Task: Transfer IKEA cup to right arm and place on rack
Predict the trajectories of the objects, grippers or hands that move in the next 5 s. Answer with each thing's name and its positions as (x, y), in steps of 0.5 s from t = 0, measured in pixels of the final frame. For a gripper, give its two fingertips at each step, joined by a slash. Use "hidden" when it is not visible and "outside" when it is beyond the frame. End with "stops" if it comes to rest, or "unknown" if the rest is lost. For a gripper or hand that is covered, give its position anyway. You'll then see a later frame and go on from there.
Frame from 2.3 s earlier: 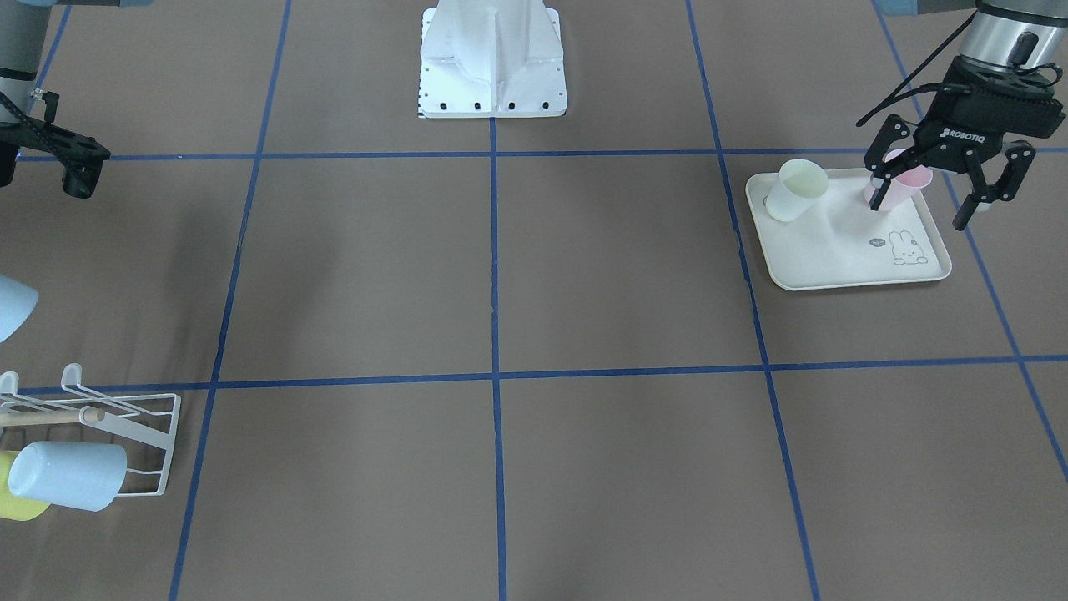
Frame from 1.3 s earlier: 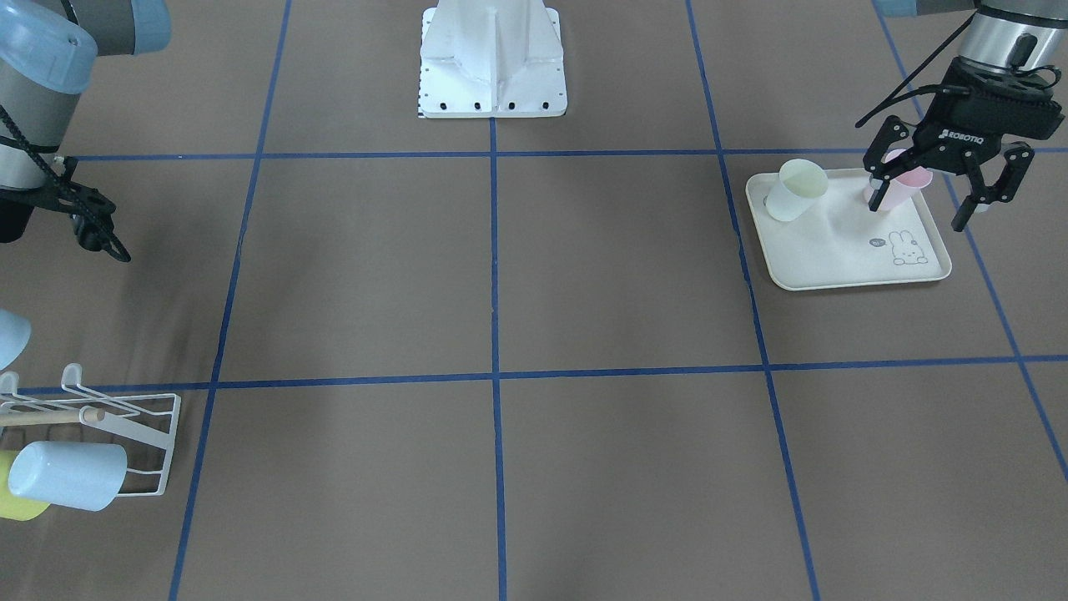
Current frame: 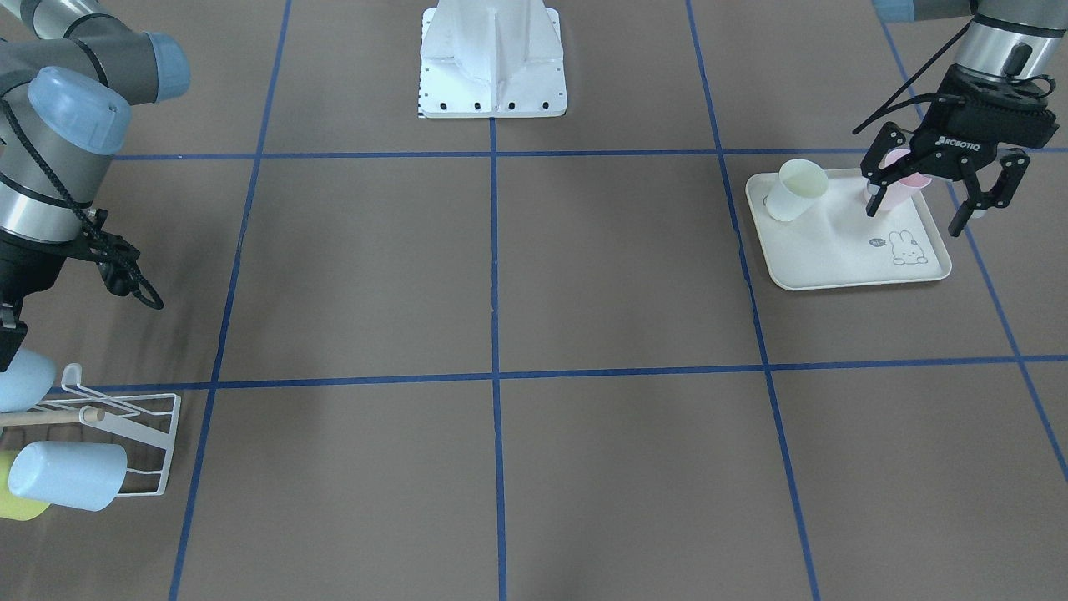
light blue cup: (10, 379) (10, 381) (15, 384) (31, 390) stops
robot's left gripper: (950, 233)/(873, 214) (950, 232)/(873, 214) (949, 232)/(872, 213) (949, 232)/(872, 213) (950, 236)/(873, 217) (951, 250)/(877, 229) (910, 228)/(847, 202) (858, 199)/(806, 172) (862, 194)/(811, 169) (852, 202)/(808, 180) (836, 203)/(814, 192)
robot's right gripper: outside outside outside outside (17, 348)/(5, 390) (139, 328)/(92, 365) (254, 269)/(194, 309) (312, 229)/(261, 273) stops

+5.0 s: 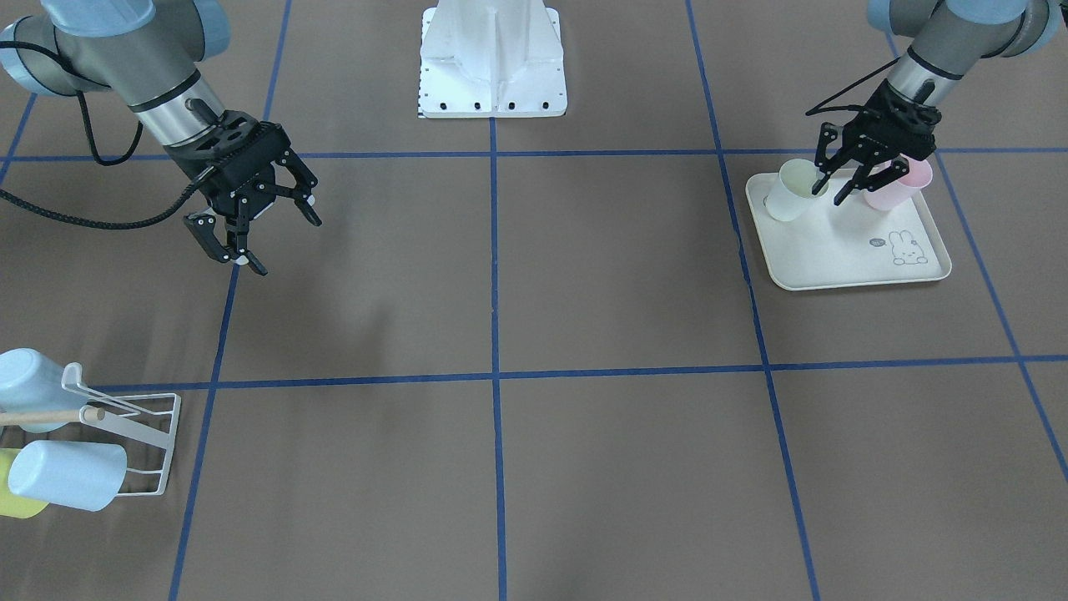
cream white cup: (796, 190) (796, 193) (777, 189) (744, 180) (711, 172) (650, 151) (590, 130) (536, 111) (529, 108) (525, 108) (520, 117)
robot's left gripper: (836, 203)/(814, 192) (828, 201)/(821, 197) (822, 197)/(821, 196) (821, 193)/(820, 192) (739, 172)/(738, 171) (648, 133)/(647, 132) (585, 128)/(584, 127) (568, 122)/(567, 121) (563, 120)/(562, 120) stops
robot's right gripper: (315, 227)/(266, 271) (316, 226)/(266, 271) (315, 227)/(266, 272) (331, 221)/(284, 267) (390, 188)/(356, 237) (479, 150)/(454, 199) (513, 123)/(491, 172) (521, 108)/(501, 158) (522, 104)/(502, 154) (523, 98)/(505, 149) (523, 103)/(508, 146)

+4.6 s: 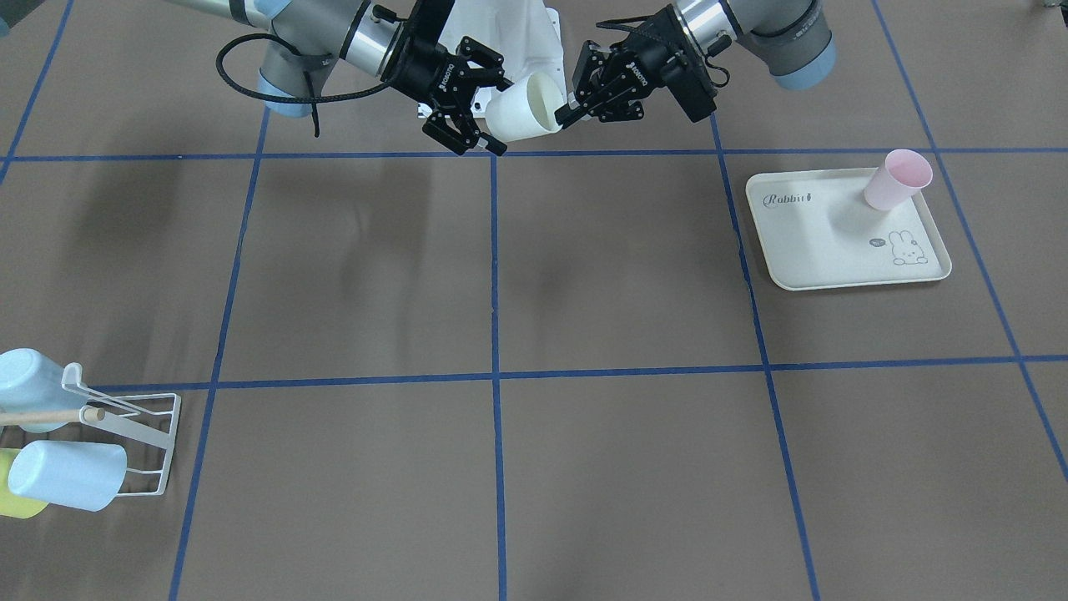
cream white cup: (524, 109) (519, 118) (514, 127) (475, 171) (404, 225) (333, 279) (241, 309) (133, 320) (55, 330) (54, 336) (54, 342)
robot's left gripper: (559, 122)/(558, 121) (559, 121)/(558, 120) (586, 138)/(561, 111) (710, 182)/(667, 145) (850, 194)/(797, 158) (873, 194)/(819, 158) (872, 200)/(818, 164) stops
robot's right gripper: (523, 99)/(505, 148) (523, 105)/(509, 144) (518, 116)/(502, 153) (490, 180)/(467, 212) (436, 225)/(406, 252) (341, 273)/(309, 298) (217, 298)/(184, 324) (62, 301)/(40, 336) (15, 302)/outside (16, 313)/(2, 352) (21, 317)/(8, 357)

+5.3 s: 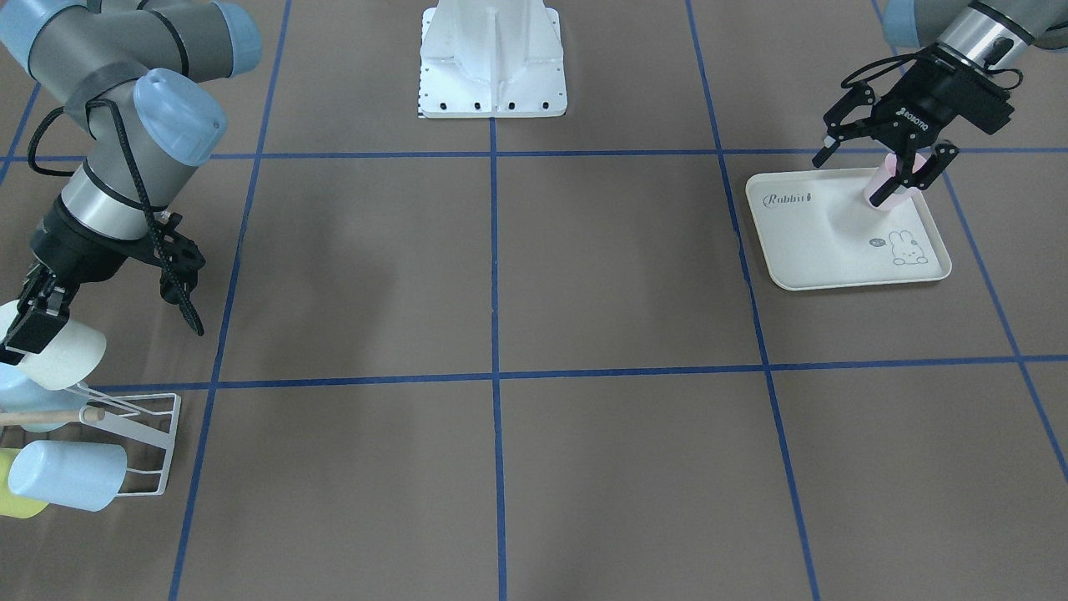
cream white cup: (53, 346) (58, 354) (63, 362) (81, 370) (90, 389) (101, 379) stops
robot's left gripper: (870, 202)/(816, 167) (870, 202)/(816, 167) (870, 203)/(817, 167) (871, 205)/(818, 171) (871, 206)/(818, 171) (871, 206)/(818, 171) (888, 213)/(835, 180) (957, 198)/(899, 175) (989, 189)/(929, 172) (970, 192)/(913, 174) (944, 193)/(907, 180)
robot's right gripper: (24, 319)/(12, 359) (27, 323)/(16, 363) (37, 338)/(27, 378) (54, 347)/(47, 386) (73, 344)/(69, 384) (81, 337)/(76, 386) (146, 313)/(125, 359) (244, 281)/(199, 322) (317, 233)/(257, 272) (366, 192)/(307, 237) (373, 185)/(316, 231)

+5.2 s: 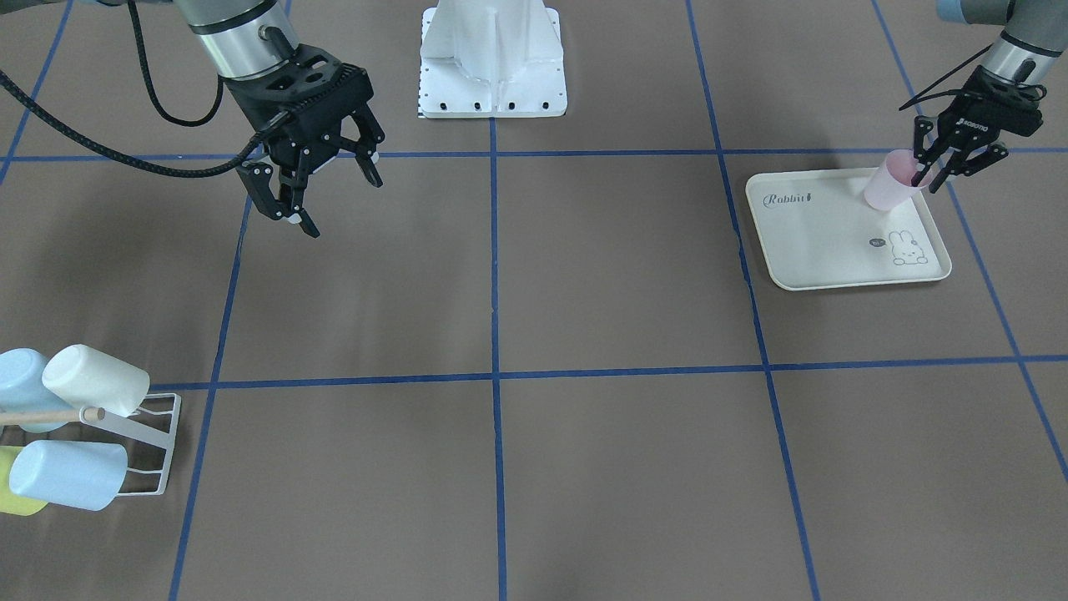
pink cup: (893, 180) (882, 180) (855, 175) (786, 157) (718, 139) (648, 138) (579, 145) (536, 151) (530, 157) stops
robot's left gripper: (934, 192)/(912, 184) (907, 184)/(906, 184) (901, 198)/(900, 197) (842, 194)/(841, 193) (748, 156)/(747, 155) (646, 144)/(645, 143) (592, 156)/(591, 155) (564, 176)/(563, 175) stops
robot's right gripper: (372, 186)/(316, 232) (373, 189)/(318, 235) (390, 190)/(338, 236) (440, 189)/(399, 241) (487, 188)/(460, 241) (504, 173)/(484, 225) (514, 153)/(495, 206) (517, 147)/(500, 200) stops

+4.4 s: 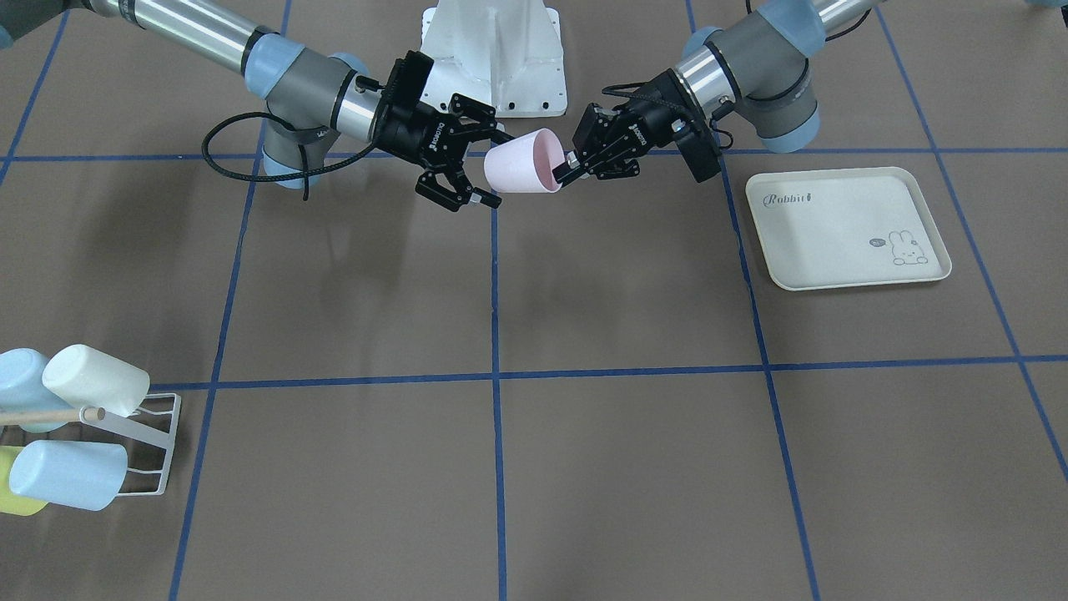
pink cup: (524, 162) (524, 162) (524, 162) (521, 164) (454, 189) (340, 227) (226, 265) hidden hidden hidden hidden
robot's left gripper: (557, 179)/(556, 179) (557, 180)/(556, 179) (556, 179)/(556, 178) (574, 188)/(555, 165) (675, 223)/(638, 186) (841, 239)/(794, 203) (1003, 236)/(941, 202) (1028, 228)/(964, 196) stops
robot's right gripper: (519, 148)/(501, 200) (520, 147)/(503, 197) (521, 150)/(507, 191) (515, 157)/(502, 196) (475, 223)/(455, 260) (383, 287)/(353, 319) (222, 246)/(187, 273) (19, 215)/outside outside outside outside

